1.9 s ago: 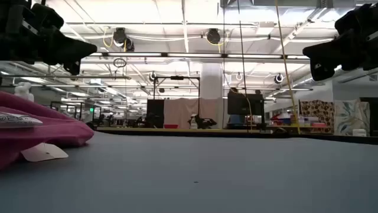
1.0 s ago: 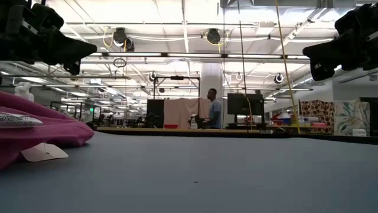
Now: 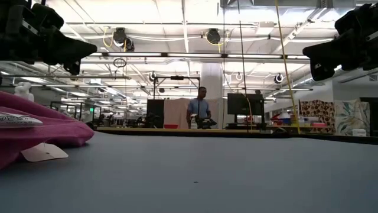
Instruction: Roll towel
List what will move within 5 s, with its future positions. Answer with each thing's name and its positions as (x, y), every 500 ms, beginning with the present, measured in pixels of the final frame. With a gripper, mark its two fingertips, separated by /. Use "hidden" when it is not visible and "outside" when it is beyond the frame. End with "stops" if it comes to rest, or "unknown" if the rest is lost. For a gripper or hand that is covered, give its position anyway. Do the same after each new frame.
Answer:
robot's left gripper: (95, 49)/(95, 49) (95, 49)/(95, 49) (95, 49)/(95, 49) (95, 49)/(95, 49) (97, 49)/(97, 49) (99, 4)/(99, 4) outside (125, 4)/outside (110, 45)/(110, 41) (72, 77)/(70, 74) (69, 111)/(63, 114)
robot's right gripper: (303, 52)/(303, 52) (303, 52)/(303, 52) (303, 52)/(303, 52) (303, 52)/(303, 52) (303, 52)/(303, 52) (303, 52)/(303, 52) (303, 52)/(303, 52) (306, 24)/(306, 24) (280, 6)/(280, 6) (248, 70)/(248, 70) (219, 88)/(218, 88)

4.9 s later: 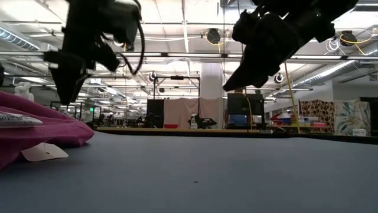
magenta towel: (31, 127) (31, 127) (31, 127) (44, 121) (61, 123) (78, 125) (93, 127) (100, 127) (108, 127) (126, 128) (160, 131)
robot's left gripper: (70, 102)/(63, 106) (58, 136)/(52, 141) (72, 133)/(72, 133) (136, 92)/(136, 92) (176, 58)/(176, 58) (172, 63)/(172, 63) (172, 63)/(172, 63) (172, 63)/(172, 63) (170, 64)/(170, 64) (165, 66)/(165, 66) (152, 77)/(152, 77)
robot's right gripper: (222, 89)/(222, 89) (216, 81)/(215, 85) (210, 71)/(209, 76) (198, 65)/(201, 73) (176, 72)/(182, 81) (193, 105)/(195, 116) (202, 116)/(205, 128) (193, 137)/(197, 146) (216, 138)/(216, 139) (272, 98)/(272, 98) (288, 96)/(288, 96)

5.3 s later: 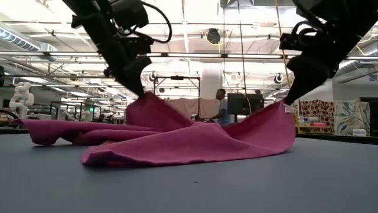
magenta towel: (180, 133) (180, 138) (180, 139) (180, 139) (180, 139) (180, 138) (177, 134) (173, 126) (174, 98) (195, 72) (200, 62)
robot's left gripper: (142, 97)/(142, 98) (127, 113)/(129, 114) (112, 115)/(110, 116) (110, 119)/(108, 125) (115, 127)/(113, 133) (122, 136)/(119, 141) (125, 131)/(125, 131) (129, 66)/(129, 66) (141, 12)/(141, 12) outside outside
robot's right gripper: (287, 102)/(287, 102) (287, 109)/(287, 109) (283, 108)/(283, 108) (283, 108)/(283, 108) (279, 107)/(279, 107) (277, 106)/(277, 106) (283, 108)/(283, 108) (270, 92)/(270, 92) (273, 36)/(273, 36) outside outside

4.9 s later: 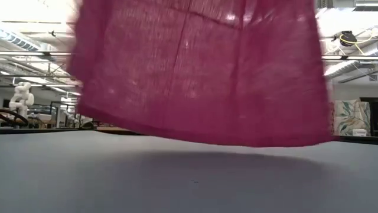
magenta towel: (201, 56) (198, 86) (194, 105) (196, 111) (197, 116) (197, 114) (193, 110) (188, 113) (187, 110) (191, 110) (196, 110)
robot's left gripper: outside (116, 2)/(116, 2) (119, 48)/(119, 48) (112, 52)/(112, 52) (93, 68)/(93, 68) (87, 70)/(87, 70) (113, 61)/(113, 61) (110, 59)/(110, 59) (99, 62)/(99, 62) stops
robot's right gripper: outside (286, 13)/(286, 13) (280, 61)/(280, 61) (290, 76)/(290, 76) (316, 95)/(316, 95) (317, 95)/(317, 95) (282, 76)/(282, 76) (275, 75)/(275, 75) (281, 78)/(281, 78) (277, 57)/(277, 57) (300, 84)/(300, 84)

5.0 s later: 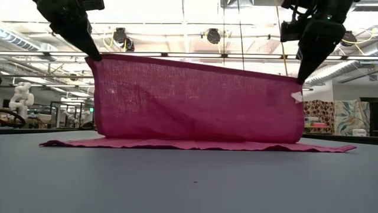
magenta towel: (196, 110) (197, 115) (197, 120) (197, 124) (198, 143) (198, 143) (198, 143) (197, 143) (197, 143) (200, 144) (204, 144)
robot's left gripper: (99, 60)/(99, 60) (91, 72)/(91, 72) (84, 83)/(84, 83) (79, 86)/(79, 86) (75, 98)/(69, 94) (94, 90)/(88, 85) (105, 137)/(101, 143) (102, 101)/(97, 101) (136, 91)/(133, 93) (106, 139)/(103, 141) (110, 132)/(107, 133)
robot's right gripper: (300, 84)/(300, 84) (306, 83)/(306, 83) (320, 104)/(320, 104) (329, 115)/(329, 115) (342, 110)/(338, 113) (300, 83)/(294, 90) (263, 117)/(262, 117) (269, 145)/(269, 145) (248, 100)/(248, 100) (261, 156)/(261, 156) (270, 142)/(270, 142)

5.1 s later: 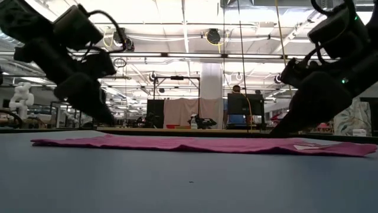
magenta towel: (204, 144) (207, 145) (209, 145) (210, 146) (210, 146) (212, 147) (214, 148) (216, 149) (212, 150) (209, 150) (208, 150)
robot's left gripper: (116, 123)/(114, 124) (108, 124)/(108, 120) (104, 141)/(105, 144) (115, 127)/(116, 132) (114, 120)/(114, 119) (111, 138)/(113, 142) (134, 118)/(136, 120) (125, 126)/(130, 124) (135, 140)/(140, 140) (146, 111)/(150, 107) (128, 110)/(135, 108)
robot's right gripper: (272, 135)/(272, 135) (289, 131)/(289, 131) (307, 149)/(307, 149) (305, 138)/(305, 138) (267, 108)/(267, 108) (271, 154)/(271, 154) (262, 114)/(262, 114) (265, 138)/(265, 138) (270, 153)/(270, 153) (264, 140)/(264, 140) (231, 93)/(234, 96)

